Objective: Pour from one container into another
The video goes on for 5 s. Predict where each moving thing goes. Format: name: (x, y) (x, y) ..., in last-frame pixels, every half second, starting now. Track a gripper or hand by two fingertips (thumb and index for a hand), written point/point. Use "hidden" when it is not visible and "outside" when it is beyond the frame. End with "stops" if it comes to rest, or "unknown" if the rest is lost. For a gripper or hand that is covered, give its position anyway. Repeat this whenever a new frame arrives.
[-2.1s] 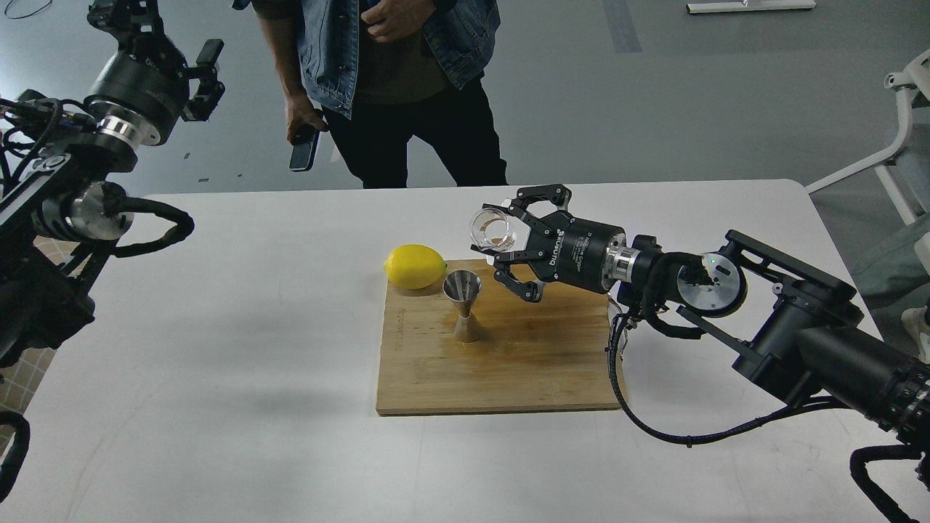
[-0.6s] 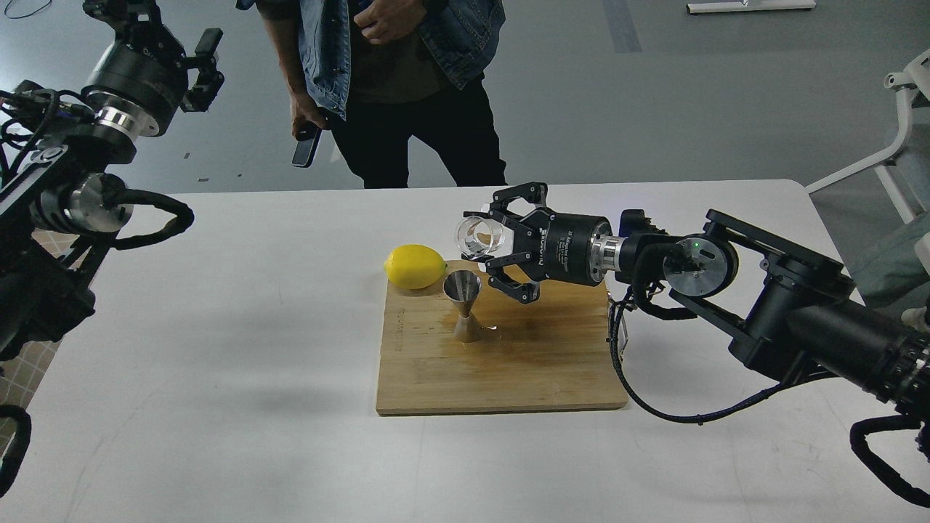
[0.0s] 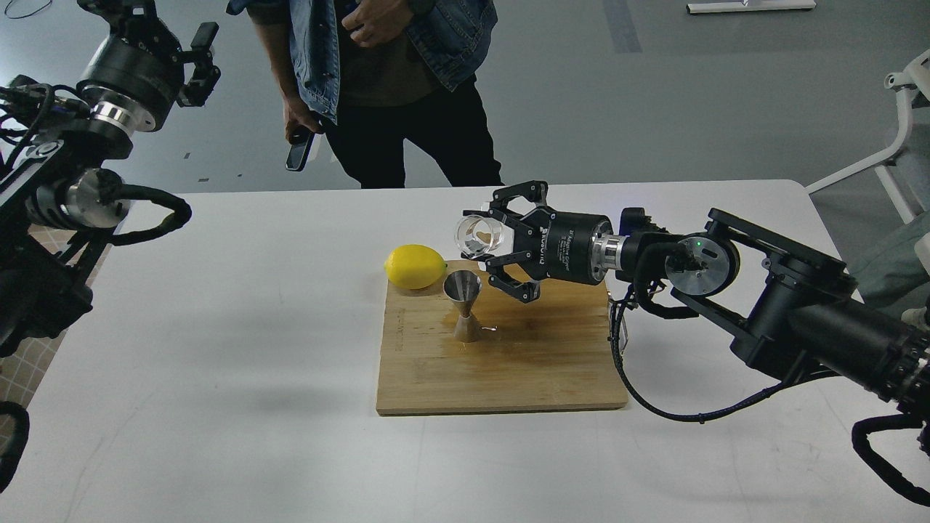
hand on the left: (318, 129)/(296, 141) (312, 131)/(288, 141) (287, 143)/(264, 153) (249, 158)/(230, 167) (231, 167)/(214, 178) stops
hand on the right: (343, 22)/(352, 36) (334, 25)/(343, 39) (306, 32)/(310, 51) (266, 37)/(263, 63) (246, 41)/(240, 72) (243, 42)/(237, 74) stops

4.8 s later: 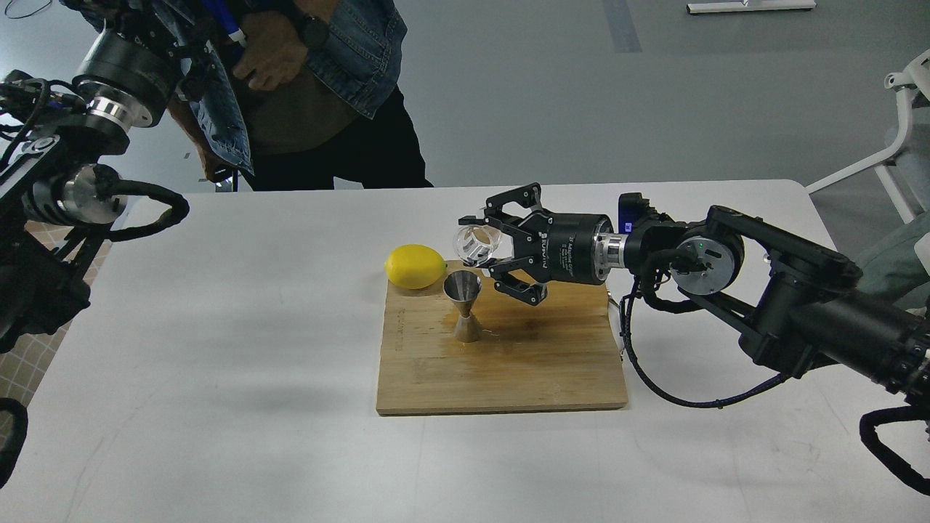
small clear glass cup: (477, 244) (475, 244) (473, 242) (472, 241) (469, 234) stops
robot's right gripper: (463, 227)/(466, 258) (462, 227)/(466, 258) (460, 224)/(464, 255) (459, 225)/(463, 255) (454, 216)/(458, 247) stops

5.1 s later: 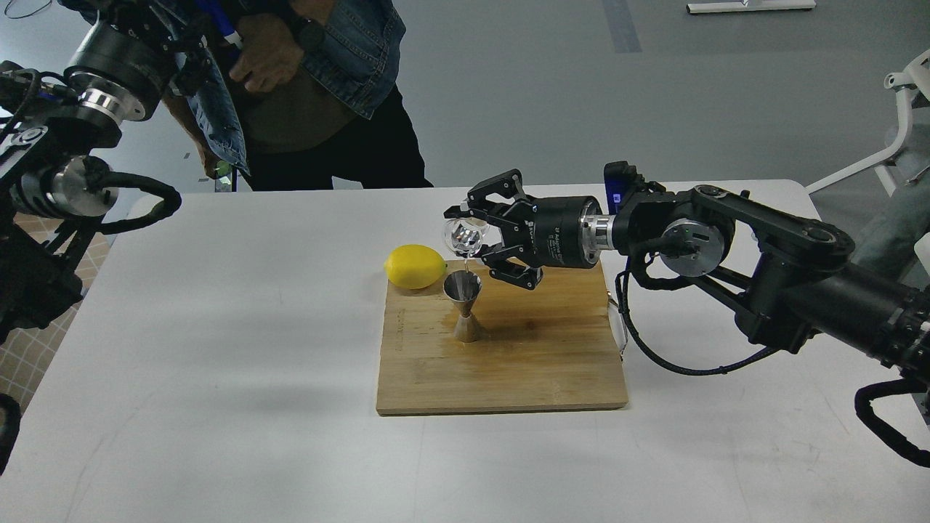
small clear glass cup: (465, 235) (464, 234) (455, 236) (455, 239) (455, 237) (456, 236) (451, 228) (449, 227) (446, 227) stops
robot's right gripper: (450, 219)/(458, 248) (448, 217)/(457, 246) (438, 219)/(449, 247) (438, 223)/(449, 250) (438, 221)/(449, 248) (439, 219)/(451, 245) (435, 214)/(449, 239) (433, 213)/(447, 237) (428, 213)/(443, 236) stops

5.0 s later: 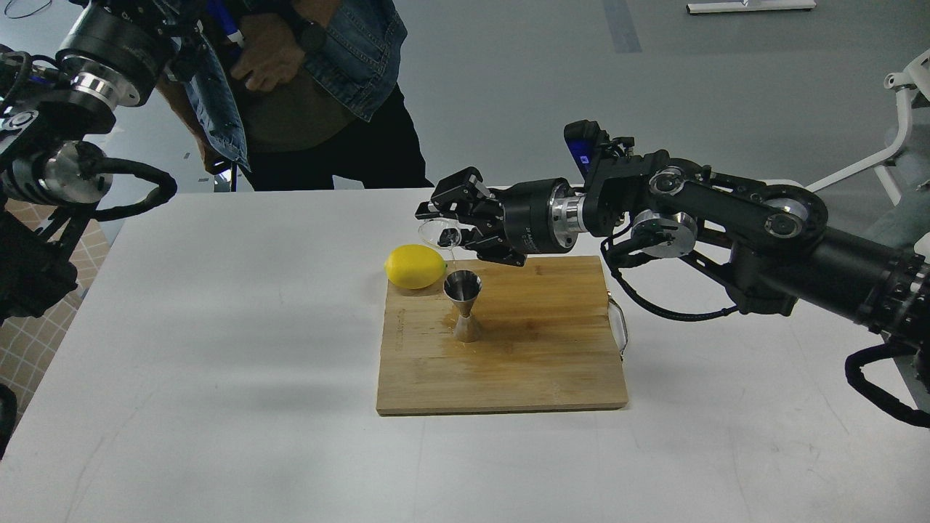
small clear glass cup: (440, 230) (440, 231) (440, 234) (446, 239) (452, 244) (452, 244) (452, 245) (457, 230) (489, 181) (545, 159) (650, 175)
hand on the right: (237, 44)/(231, 74) (238, 44)/(232, 74) (240, 44)/(234, 74) (240, 44)/(234, 74) (240, 44)/(234, 74) (241, 44)/(235, 74) (241, 44)/(235, 74) (242, 43)/(236, 74) (246, 42)/(238, 73) (276, 35)/(263, 66) (293, 36)/(277, 65)
robot's right gripper: (422, 216)/(439, 238) (422, 219)/(440, 240) (422, 226)/(440, 246) (428, 228)/(448, 248) (432, 232)/(451, 252) (430, 236)/(449, 255) (432, 233)/(450, 254) (435, 219)/(450, 245) (479, 161)/(482, 195) (538, 138)/(527, 171) (647, 157)/(625, 183)

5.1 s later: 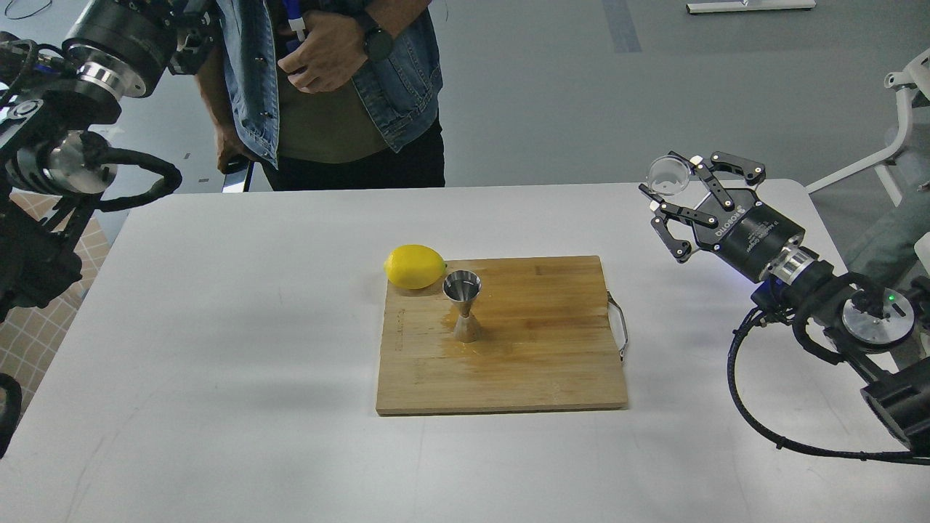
small clear glass cup: (668, 179) (735, 214) (751, 244) (751, 257) (751, 270) (748, 282) (743, 285) stops
robot's right gripper: (666, 162)/(643, 186) (748, 200)/(719, 217) (763, 245)/(734, 255) (760, 254)/(731, 262) (763, 259)/(734, 265) (760, 269)/(731, 275) (749, 280)/(721, 284) (765, 284)/(710, 292) (773, 281)/(717, 290) (793, 263)/(735, 277) (844, 193)/(779, 217)

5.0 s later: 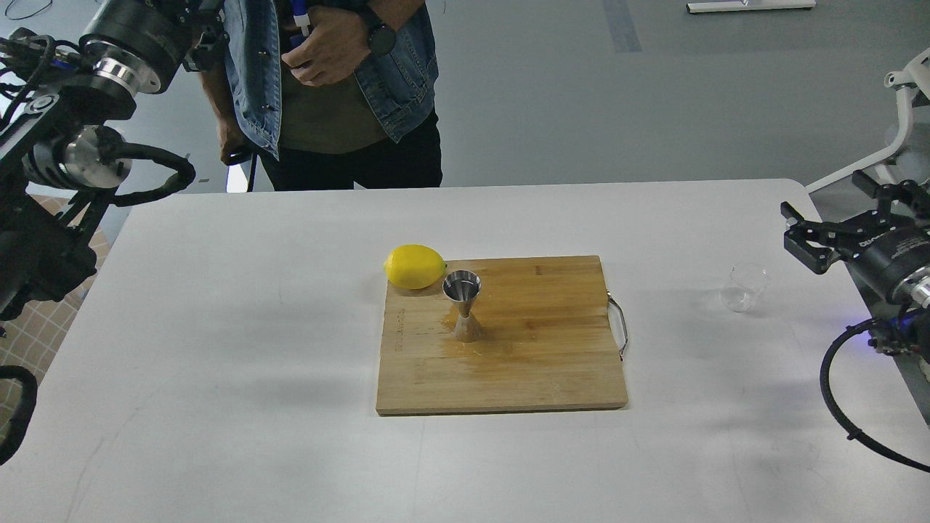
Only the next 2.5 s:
hand on the left: (251, 151)/(228, 164) (261, 149)/(236, 163) (293, 141)/(261, 159) (298, 130)/(267, 146) (295, 110)/(271, 123) (308, 110)/(279, 123)
hand on the right: (299, 30)/(283, 58) (313, 29)/(298, 56) (354, 22)/(344, 45) (364, 9)/(355, 25) (343, 2)/(345, 15) (366, 0)/(369, 3)
robot's left gripper: outside outside outside/(246, 14) (252, 16)/(293, 77) (255, 41)/(300, 98) (233, 22)/(287, 79)
robot's right gripper: (846, 189)/(781, 214) (869, 31)/(803, 97) outside/(719, 50) outside/(613, 39) (612, 6)/(573, 73) (606, 5)/(566, 73)

